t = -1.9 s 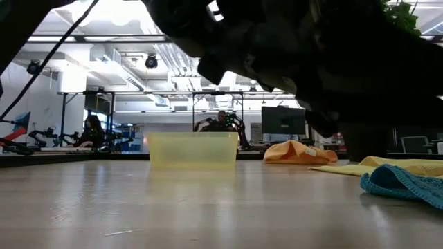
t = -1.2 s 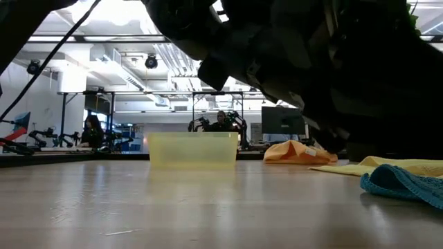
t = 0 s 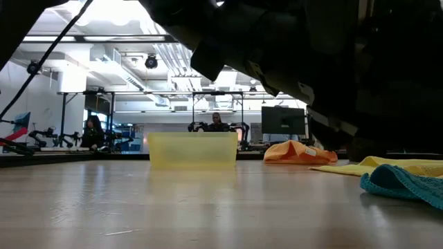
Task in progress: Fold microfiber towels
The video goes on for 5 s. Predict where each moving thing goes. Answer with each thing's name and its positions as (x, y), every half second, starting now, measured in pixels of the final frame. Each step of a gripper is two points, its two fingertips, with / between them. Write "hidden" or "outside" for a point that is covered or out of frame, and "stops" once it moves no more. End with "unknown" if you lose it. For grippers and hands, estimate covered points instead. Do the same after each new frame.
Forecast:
teal microfiber towel: (415, 185) (414, 191) (385, 133) (287, 80) (221, 69) (208, 86) (215, 150) (221, 198) (218, 189) stops
robot's left gripper: outside outside (343, 96)/(343, 95) (162, 9)/(162, 9) outside (66, 13)/(66, 13) (124, 135)/(124, 135) (141, 158)/(141, 158) (149, 154)/(148, 154) (111, 125)/(103, 117) outside
robot's right gripper: outside outside outside outside outside outside (295, 127)/(295, 127) (275, 146)/(275, 146) (269, 144)/(271, 146) (269, 86)/(272, 100) (382, 46)/(364, 87)

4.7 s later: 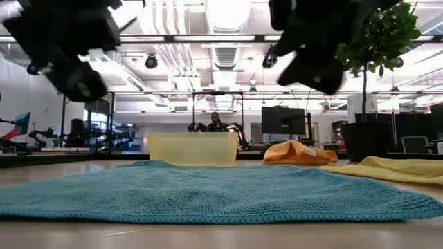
teal microfiber towel: (218, 192) (218, 192) (218, 192) (218, 192) (217, 193) (218, 190) (220, 157) (221, 124) (204, 156) (194, 165) (187, 170)
robot's left gripper: (61, 90)/(46, 71) outside outside outside outside outside outside outside outside (75, 131)/(75, 131) (92, 140)/(92, 140)
robot's right gripper: (276, 60)/(279, 84) outside/(405, 5) (399, 34)/(362, 68) outside/(372, 36) outside/(388, 105) outside/(386, 175) outside outside (355, 110)/(355, 110) (332, 140)/(332, 140) (305, 147)/(305, 147)

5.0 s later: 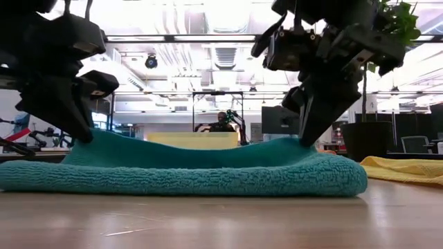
teal microfiber towel: (187, 170) (187, 173) (187, 175) (187, 176) (189, 178) (194, 181) (183, 202) (225, 204) (225, 204) (225, 204) (219, 199)
robot's left gripper: (92, 140)/(92, 140) (110, 145)/(108, 145) (119, 125)/(109, 126) (112, 151)/(111, 152) (85, 141)/(85, 141) (70, 204)/(70, 204) (145, 235)/(145, 235) (250, 96)/(250, 96) (248, 141)/(248, 141) (260, 151)/(260, 151) (210, 187)/(210, 187)
robot's right gripper: (305, 147)/(305, 147) (306, 158)/(305, 159) (283, 119)/(283, 126) (280, 154)/(280, 155) (256, 107)/(256, 107) (273, 173)/(273, 173) (258, 184)/(258, 184) (243, 137)/(243, 137) (309, 82)/(309, 82) outside (316, 27)/(316, 27)

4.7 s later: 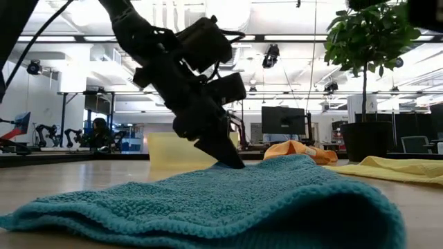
teal microfiber towel: (225, 204) (215, 196) (211, 194) (211, 194) (211, 194) (211, 194) (211, 194) (212, 194) (212, 194) (214, 194) (216, 194)
robot's left gripper: (241, 169)/(241, 169) (209, 167)/(209, 167) (185, 70)/(185, 70) outside (43, 126)/outside (108, 174)/outside (86, 228)/outside outside (86, 205)/(55, 216) (103, 162)/(76, 171) (90, 211)/(55, 224)
robot's right gripper: (349, 7)/(349, 8) (298, 38)/(298, 39) (269, 40)/(269, 40) (291, 36)/(291, 36) (340, 33)/(340, 33) outside outside outside outside outside outside

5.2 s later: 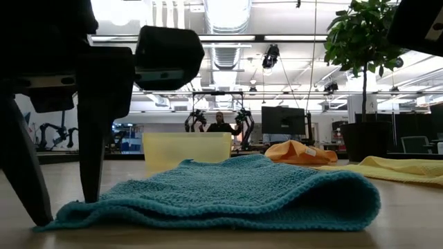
teal microfiber towel: (217, 194) (213, 195) (211, 193) (242, 192) (248, 190) (253, 191) (256, 193) (250, 158) (247, 123) (251, 134) (265, 146)
robot's left gripper: (82, 229)/(45, 243) outside (71, 204)/(71, 204) (110, 171)/(110, 171) (121, 165)/(121, 165) (126, 166)/(126, 166) (127, 167)/(127, 167) (96, 160)/(96, 160) (62, 65)/(62, 65) (80, 107)/(80, 107) (142, 98)/(142, 98)
robot's right gripper: outside (442, 1)/(442, 1) outside/(362, 3) (439, 115)/(351, 123) (381, 161)/(315, 147) (439, 223)/(354, 196) (411, 246)/(370, 229) (392, 180)/(392, 180) outside (424, 53)/(424, 54) (380, 98)/(380, 98)

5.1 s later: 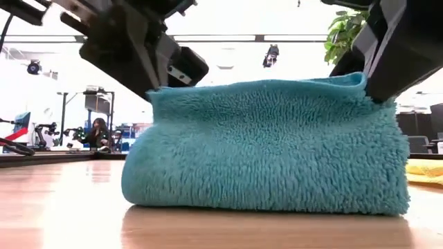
teal microfiber towel: (269, 149) (252, 161) (247, 167) (243, 165) (238, 164) (233, 163) (228, 162) stops
robot's left gripper: (158, 102)/(158, 102) (182, 115)/(182, 115) (194, 128)/(194, 128) (205, 129)/(205, 129) (198, 143)/(198, 143) (189, 152)/(189, 152) (194, 119)/(194, 120) (192, 135)/(192, 135) (176, 176)/(176, 176) (183, 133)/(183, 133) (188, 136)/(188, 136)
robot's right gripper: (373, 102)/(373, 102) (326, 129)/(326, 129) (318, 146)/(318, 146) (306, 147)/(306, 147) (290, 147)/(290, 147) (274, 145)/(275, 146) (254, 127)/(262, 133) (245, 117)/(247, 120) (250, 157)/(250, 157) (245, 109)/(245, 110) (279, 137)/(273, 140)

